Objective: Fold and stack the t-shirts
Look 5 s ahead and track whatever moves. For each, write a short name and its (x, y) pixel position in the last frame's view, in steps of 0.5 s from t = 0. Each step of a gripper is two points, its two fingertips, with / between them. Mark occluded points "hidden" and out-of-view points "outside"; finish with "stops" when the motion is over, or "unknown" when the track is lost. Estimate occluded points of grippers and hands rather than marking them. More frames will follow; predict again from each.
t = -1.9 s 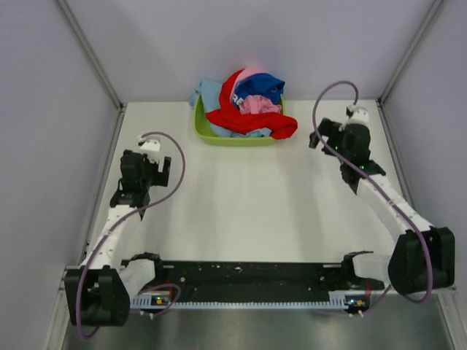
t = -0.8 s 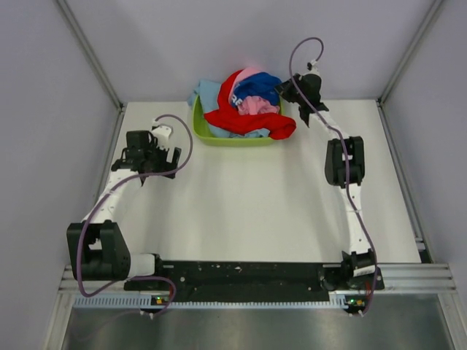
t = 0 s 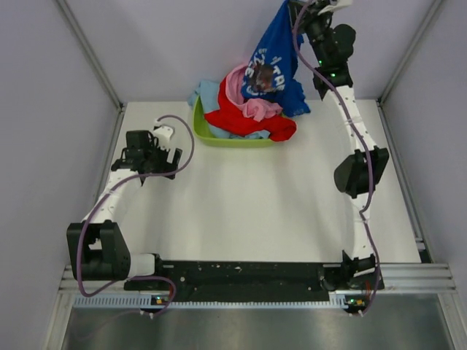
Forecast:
blue printed t-shirt: (276, 67) (325, 109) (312, 165) (230, 221) (206, 237) (206, 236) (236, 200) (258, 194) (259, 217) (256, 216) (249, 201)
robot's left gripper: (155, 161)/(177, 169) (188, 143)/(204, 162) (193, 113)/(213, 129) (107, 133)/(137, 139) (128, 156)/(151, 165) (147, 195)/(165, 208) (146, 178)/(163, 195) (174, 174)/(185, 194) (219, 167)/(225, 186) (222, 181)/(224, 197) (205, 187)/(205, 187)
robot's right gripper: outside outside (308, 56)/(308, 55) (166, 182)/(164, 177) (210, 205)/(220, 189) (233, 212)/(234, 212) (241, 150)/(241, 149) (262, 178)/(262, 177) (270, 236)/(270, 236) (279, 207)/(279, 206) (290, 184)/(290, 184)

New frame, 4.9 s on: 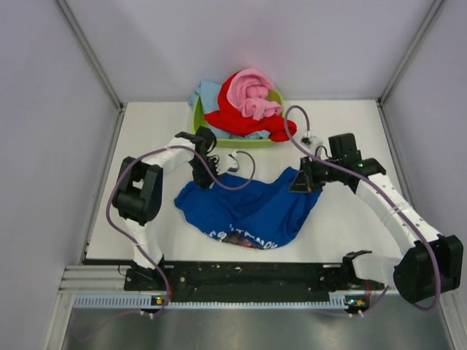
blue printed t-shirt: (250, 211) (242, 146) (225, 148) (219, 208) (225, 219) (227, 216) (234, 203) (237, 195) stops
robot's left gripper: (207, 189)/(207, 189) (154, 121)/(154, 121) (105, 123)/(105, 123) (153, 224)/(159, 240) (141, 215)/(153, 231) (137, 213)/(150, 225) (150, 194)/(162, 207) (146, 183)/(156, 197) (151, 223)/(157, 240) (154, 231)/(154, 231) (153, 226)/(153, 226)
robot's right gripper: (290, 189)/(290, 188) (298, 107)/(298, 107) (306, 120)/(306, 119) (263, 262)/(263, 258) (279, 194)/(298, 189) (294, 199)/(298, 200) (312, 160)/(317, 162) (299, 155)/(312, 156) (267, 195)/(276, 193) (267, 197)/(268, 197) (281, 187)/(281, 187)

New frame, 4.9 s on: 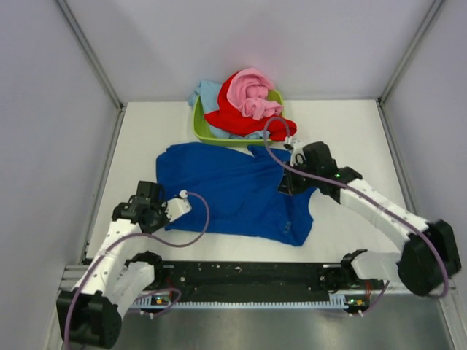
blue printed t-shirt: (237, 192) (235, 190) (234, 195) (235, 195) (235, 195) (233, 194) (229, 195) (229, 203) stops
robot's left gripper: (153, 226)/(153, 226) (149, 223)/(149, 223) (164, 214)/(165, 218) (182, 200)/(189, 212) (187, 225)/(188, 226) (136, 215)/(136, 215) (112, 220)/(112, 220) (131, 213)/(131, 213) (133, 212)/(133, 212) (137, 194)/(148, 208) (217, 188)/(221, 201)
robot's right gripper: (278, 189)/(278, 189) (296, 199)/(296, 199) (304, 189)/(304, 189) (306, 172)/(306, 172) (305, 170)/(305, 170) (303, 183)/(303, 183) (302, 201)/(302, 201) (295, 189)/(295, 189) (298, 186)/(298, 186) (277, 208)/(277, 208) (280, 235)/(280, 236)

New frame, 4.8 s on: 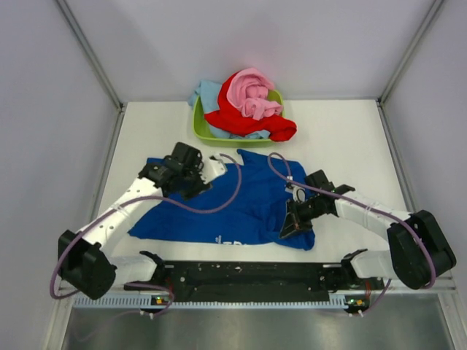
robot's left gripper: (187, 179)/(194, 193) (259, 191)/(261, 205) (272, 201)/(273, 213) (268, 208)/(268, 208) (254, 184)/(254, 184) (252, 184)/(252, 184) (251, 180)/(252, 181) (224, 172)/(230, 183) (182, 226)/(185, 238) (180, 229)/(180, 229) (177, 224)/(179, 237)
robot's right gripper: (279, 237)/(280, 237) (284, 238)/(284, 238) (285, 236)/(285, 236) (288, 229)/(288, 229) (289, 194)/(290, 194) (290, 182)/(290, 182) (287, 174)/(290, 174) (295, 187)/(311, 189) (298, 227)/(305, 230) (311, 223)/(311, 223) (309, 212)/(324, 220)

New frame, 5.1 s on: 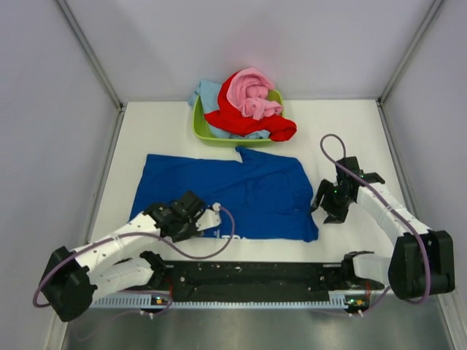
blue printed t-shirt: (227, 197) (226, 198) (226, 200) (226, 210) (226, 211) (226, 211) (226, 211) (226, 211) (226, 211) (232, 224) (231, 228)
robot's left gripper: (177, 219)/(180, 234) (137, 208)/(147, 212) (130, 227)/(138, 231) (126, 243)/(134, 249) (131, 173)/(142, 178) (136, 162)/(147, 165) (140, 167)/(150, 169) (150, 170)/(151, 171) (150, 173)/(150, 173) (148, 216)/(148, 216) (149, 218)/(149, 218)
robot's right gripper: (310, 213)/(324, 222) (316, 232)/(318, 233) (320, 236)/(320, 236) (323, 248)/(323, 249) (298, 155)/(315, 158) (243, 151)/(254, 145) (239, 159)/(250, 151) (245, 154)/(245, 154) (254, 154)/(255, 154) (271, 205)/(273, 205) (286, 215)/(301, 212)

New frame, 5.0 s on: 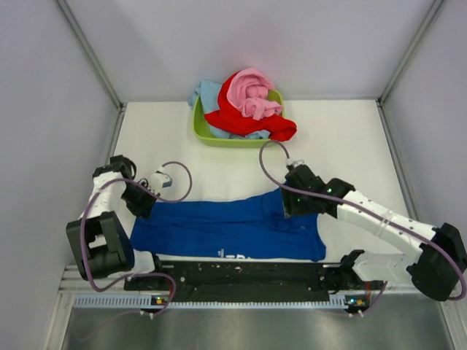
robot's left gripper: (149, 218)/(149, 218) (149, 217)/(149, 217) (149, 217)/(149, 217) (148, 216)/(148, 216) (148, 216)/(148, 216) (148, 216)/(148, 216) (142, 176)/(142, 176) (141, 167)/(141, 167) (144, 201)/(144, 201) (143, 185)/(156, 204) (255, 196)/(254, 207)
robot's right gripper: (285, 212)/(300, 209) (251, 200)/(264, 190) (268, 198)/(271, 195) (287, 204)/(290, 201) (299, 198)/(310, 197) (290, 206)/(299, 204) (306, 180)/(306, 180) (305, 172)/(305, 172) (305, 190)/(306, 190) (302, 189)/(303, 189) (297, 187)/(298, 188)

